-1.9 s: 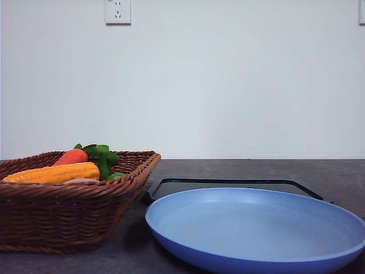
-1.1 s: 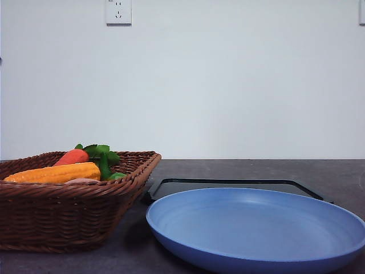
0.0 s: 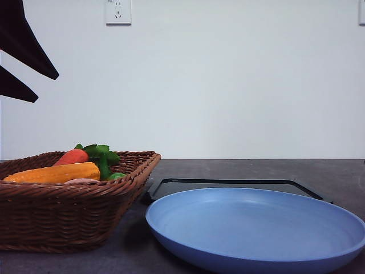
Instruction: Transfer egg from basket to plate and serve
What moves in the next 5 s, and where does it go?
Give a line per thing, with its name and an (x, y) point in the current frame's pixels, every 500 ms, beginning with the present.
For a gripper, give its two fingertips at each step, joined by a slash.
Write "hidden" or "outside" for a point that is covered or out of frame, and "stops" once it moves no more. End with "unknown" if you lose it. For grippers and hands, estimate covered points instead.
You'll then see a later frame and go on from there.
blue plate: (257, 230) (257, 230) (260, 225) (268, 189) (286, 152) (295, 139) (297, 138) (297, 138) (298, 147) (301, 170) (302, 183)
brown egg: (82, 193) (82, 193) (82, 193) (82, 193) (82, 193) (82, 193) (82, 193) (82, 193) hidden (176, 61) (207, 86)
robot's left gripper: (43, 97)/(56, 81) (50, 96)/(63, 79) (50, 96)/(63, 80) (52, 122)/(70, 106) (85, 154)/(97, 155) (90, 184)/(98, 188) (90, 203)/(98, 208) (89, 208)/(97, 213) (86, 219)/(90, 222) (115, 144)/(120, 141) (244, 84)/(254, 75)
robot's right gripper: outside (328, 212)/(346, 225) (327, 230)/(327, 230) (334, 181)/(334, 181) (360, 146)/(360, 146) outside outside outside outside outside outside

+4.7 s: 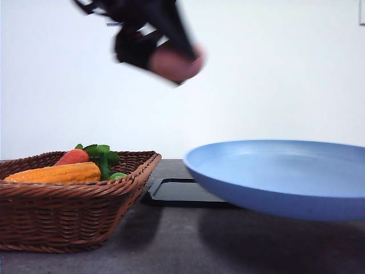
blue plate: (302, 180) (302, 186) (301, 192) (302, 195) (297, 194) (282, 189) (257, 169) (245, 175) (245, 179) (246, 183) (246, 183)
brown egg: (176, 61) (228, 103) (280, 146) (291, 164) (291, 168) (276, 171) (222, 163) (210, 172) (211, 176) (213, 179) (213, 179)
robot's left gripper: (189, 80)/(196, 68) (269, 105)/(282, 100) (298, 171)/(314, 174) (298, 185)/(320, 189) (299, 181)/(328, 182) (240, 59)/(261, 44) outside outside outside outside outside
robot's right gripper: outside outside outside outside outside (352, 180)/(352, 180) (306, 162)/(306, 162) (291, 175)/(291, 175) (290, 177)/(294, 180) (290, 179)/(301, 187) (315, 107)/(315, 107)

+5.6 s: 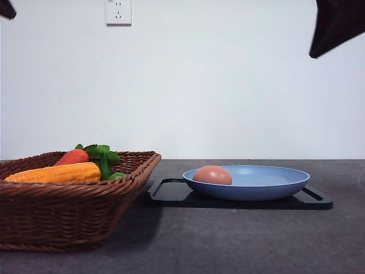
robot's left gripper: (15, 16)/(15, 16) outside outside outside outside outside stops
robot's right gripper: (309, 55)/(309, 55) (326, 71)/(326, 71) (328, 67)/(328, 67) (328, 67)/(328, 67) (328, 67)/(328, 67) (328, 66)/(328, 66) (328, 66)/(328, 66) outside outside outside outside

